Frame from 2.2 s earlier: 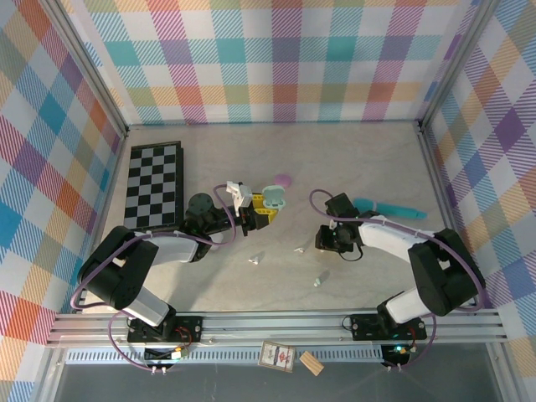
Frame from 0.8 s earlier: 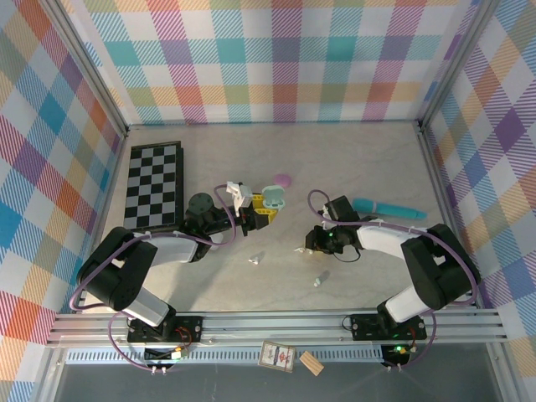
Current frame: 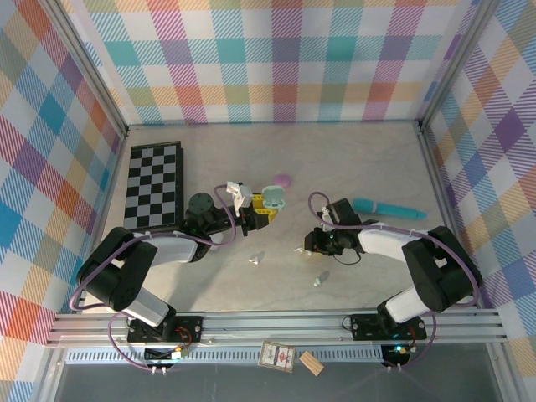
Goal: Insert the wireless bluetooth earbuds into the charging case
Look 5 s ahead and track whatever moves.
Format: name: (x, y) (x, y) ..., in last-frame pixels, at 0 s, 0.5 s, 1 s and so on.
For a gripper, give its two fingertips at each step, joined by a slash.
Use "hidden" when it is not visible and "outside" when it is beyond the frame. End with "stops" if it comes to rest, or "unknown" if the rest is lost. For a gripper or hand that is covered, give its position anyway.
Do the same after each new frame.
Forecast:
mint green charging case: (273, 198) (273, 198) (273, 198) (273, 198) (275, 198) (279, 200) (282, 203) (282, 203) (281, 202) (279, 199) (278, 197)
mint green earbud: (309, 253) (310, 254) (312, 256) (316, 255) hidden hidden (286, 210) (285, 210) (285, 210) (284, 206) (283, 204)
robot's left gripper: (273, 203)/(276, 211) (273, 202)/(276, 210) (273, 203)/(276, 211) (273, 202)/(276, 210) (275, 202)/(278, 210) (279, 206)/(282, 214) (282, 209)/(283, 217) (282, 208)/(283, 217) (282, 208)/(283, 216) (280, 204)/(282, 212) (277, 201)/(278, 209)
robot's right gripper: (304, 247)/(310, 248) (304, 248)/(309, 249) (304, 249)/(308, 250) (318, 244)/(322, 245) (322, 224)/(326, 225) (299, 210)/(303, 209) (285, 205)/(288, 203) (285, 205)/(288, 203) (285, 205)/(288, 203) (290, 210)/(304, 203) (316, 254)/(332, 255)

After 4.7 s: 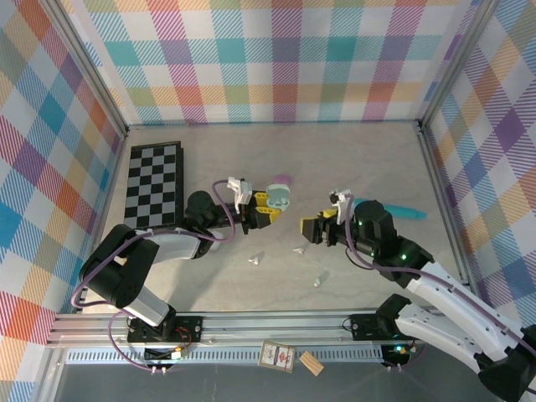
mint green earbud: (317, 282) (317, 282) (316, 283) (314, 283) (314, 283) hidden hidden hidden hidden (266, 199) (266, 201)
robot's right gripper: (302, 221)/(317, 214) (316, 272)/(330, 276) (309, 275)/(319, 279) (309, 278)/(316, 281) (312, 278)/(316, 280) (305, 237)/(309, 237) (282, 197)/(286, 196) (268, 195)/(272, 194) (265, 197)/(270, 196) (266, 193)/(276, 191) (272, 175)/(287, 174)

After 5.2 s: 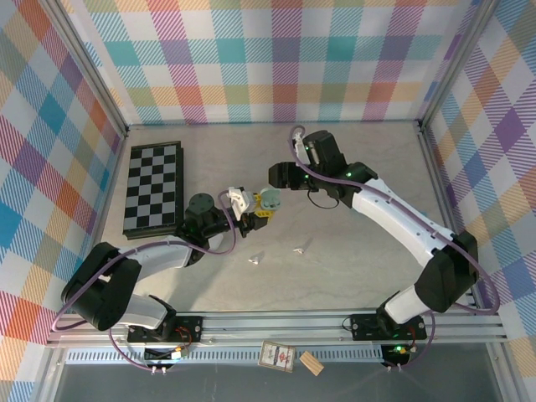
mint green charging case: (271, 199) (270, 199) (267, 193) (270, 188) (292, 184) (300, 195) (303, 200) stops
robot's left gripper: (269, 202)/(273, 211) (267, 198)/(272, 207) (266, 191)/(271, 199) (265, 188)/(270, 197) (256, 190)/(272, 216) (252, 204)/(267, 230) (247, 204)/(264, 227) (208, 211)/(236, 221) (197, 220)/(226, 228) (205, 232)/(224, 239) (211, 234)/(221, 238)
robot's right gripper: (270, 176)/(285, 176) (273, 187)/(288, 187) (271, 187)/(279, 195) (269, 187)/(271, 191) (294, 182)/(297, 185) (303, 195)/(307, 198) (302, 194)/(310, 199) (307, 179)/(325, 183) (304, 191)/(323, 194) stops

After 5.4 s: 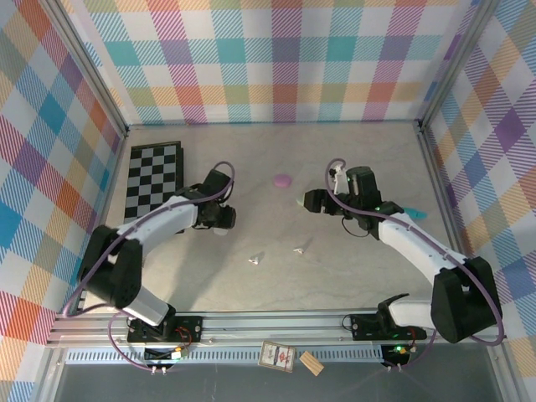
white charging case: (221, 228) (235, 216) (249, 204) (258, 197) (262, 198) (272, 205) (274, 215) (273, 221) stops
robot's left gripper: (218, 219)/(228, 221) (240, 197)/(246, 192) (252, 195)/(256, 188) (252, 194)/(256, 187) (249, 198)/(263, 180) (238, 181)/(261, 193) (266, 212)/(271, 229) (272, 223)/(273, 233) (274, 225)/(274, 229) (271, 226)/(272, 231) (268, 223)/(269, 228)
robot's right gripper: (305, 199)/(323, 200) (270, 209)/(286, 198) (259, 203)/(270, 194) (259, 199)/(263, 196) (262, 201)/(265, 198) (279, 206)/(281, 203) (281, 219)/(282, 214) (280, 222)/(280, 218) (280, 225)/(281, 213) (285, 204)/(292, 189) (301, 196)/(317, 193)

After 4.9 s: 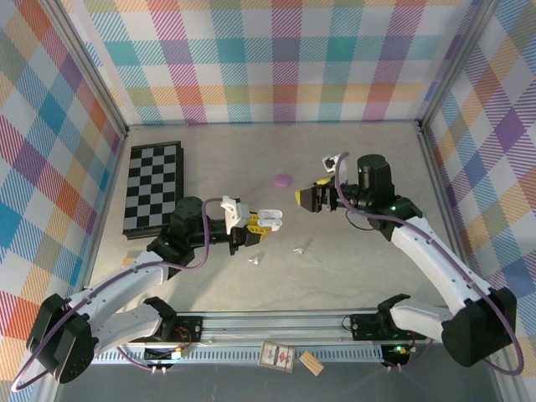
robot's right gripper: (297, 194)/(311, 187) (303, 232)/(316, 239) (292, 242)/(304, 250) (290, 241)/(301, 249) (291, 240)/(302, 246) (286, 245)/(298, 249) (292, 247)/(298, 249) (298, 245)/(305, 244) (306, 245)/(312, 244) (300, 238)/(313, 238) (303, 249)/(312, 251)

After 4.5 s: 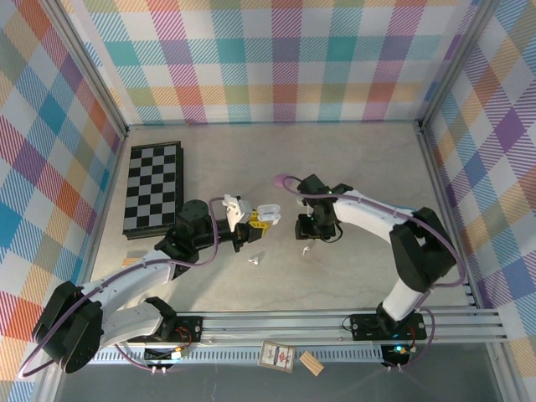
white charging case: (269, 214) (266, 214) (266, 215) (266, 216) (269, 214) (274, 212) (283, 207) (288, 204) (289, 202) stops
white earbud: (306, 250) (306, 250) (306, 250) (306, 250) hidden hidden (300, 202) (297, 205) (296, 205) (298, 203) (299, 201)
robot's left gripper: (268, 220)/(269, 224) (265, 220)/(267, 225) (265, 221)/(267, 226) (265, 221)/(267, 226) (265, 221)/(267, 225) (268, 216)/(270, 220) (282, 213)/(284, 218) (289, 211)/(291, 215) (289, 208)/(291, 213) stops
robot's right gripper: (301, 238)/(313, 238) (303, 249)/(312, 251) (301, 247)/(310, 248) (303, 248)/(309, 248) (303, 241)/(308, 242) (304, 213)/(309, 214) (302, 198)/(306, 198) (295, 198)/(299, 198) (297, 200)/(301, 200) (296, 200)/(306, 200) (306, 197)/(316, 198)

